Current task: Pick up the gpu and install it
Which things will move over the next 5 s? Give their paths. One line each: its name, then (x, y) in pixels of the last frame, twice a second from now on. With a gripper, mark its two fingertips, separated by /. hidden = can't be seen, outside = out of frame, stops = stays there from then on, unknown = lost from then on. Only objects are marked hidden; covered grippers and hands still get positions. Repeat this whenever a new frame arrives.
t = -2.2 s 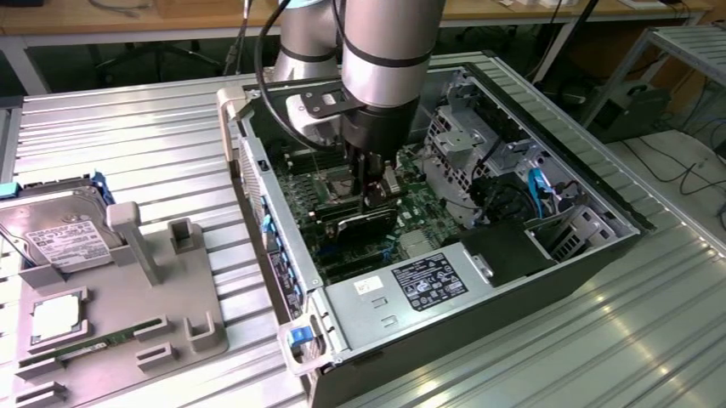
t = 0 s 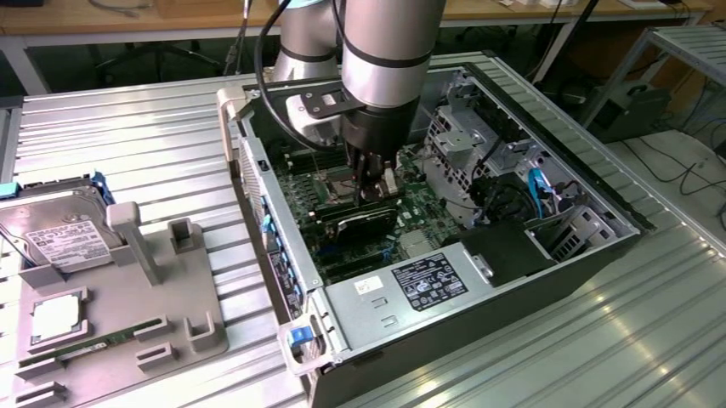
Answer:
gripper: (363, 200)/(363, 201) (363, 200)/(363, 201) (363, 200)/(363, 201) (359, 202)/(359, 202) (349, 206)/(349, 206) (340, 209)/(340, 209) (339, 208)/(339, 209) (338, 206)/(338, 206) (329, 208)/(329, 208) (321, 210)/(322, 210) (315, 211)/(316, 212)

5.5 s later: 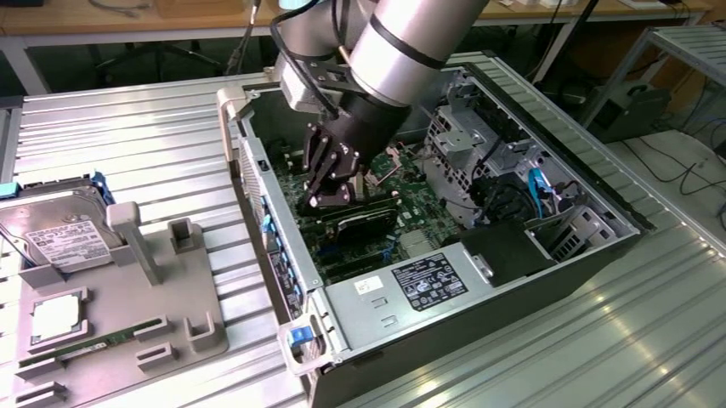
gripper: (304, 212)/(304, 212) (299, 214)/(300, 215) (298, 217)/(298, 217) (295, 218)/(295, 219) (295, 218)/(295, 219) (298, 219)/(298, 219) (303, 218)/(303, 218) (310, 216)/(310, 216) (317, 216)/(317, 216) (316, 218)/(316, 218) (323, 218)/(323, 218)

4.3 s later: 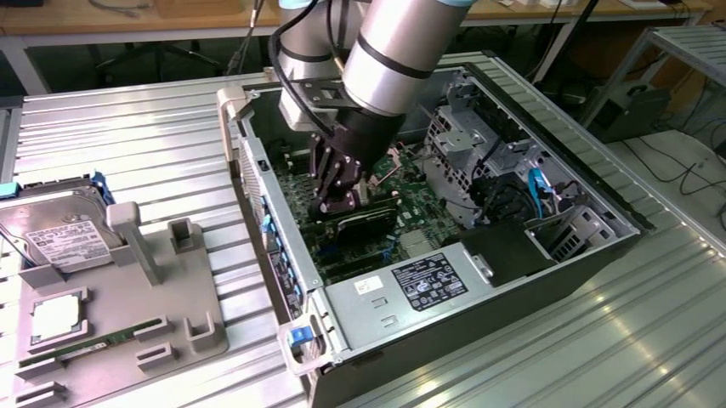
gripper: (317, 217)/(317, 217) (319, 218)/(319, 218) (326, 217)/(326, 218) (326, 218)/(327, 219) (331, 216)/(332, 217) (333, 216)/(333, 217) (332, 217)/(332, 218) (332, 219)/(332, 219) (331, 221)/(331, 221) (331, 222)/(331, 222) (331, 216)/(332, 216)

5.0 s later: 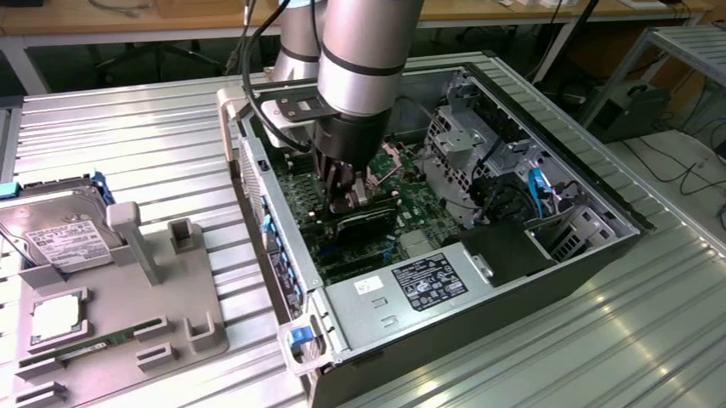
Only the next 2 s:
gripper: (331, 216)/(332, 216) (332, 215)/(333, 216) (335, 215)/(336, 215) (341, 213)/(341, 213) (347, 211)/(347, 212)

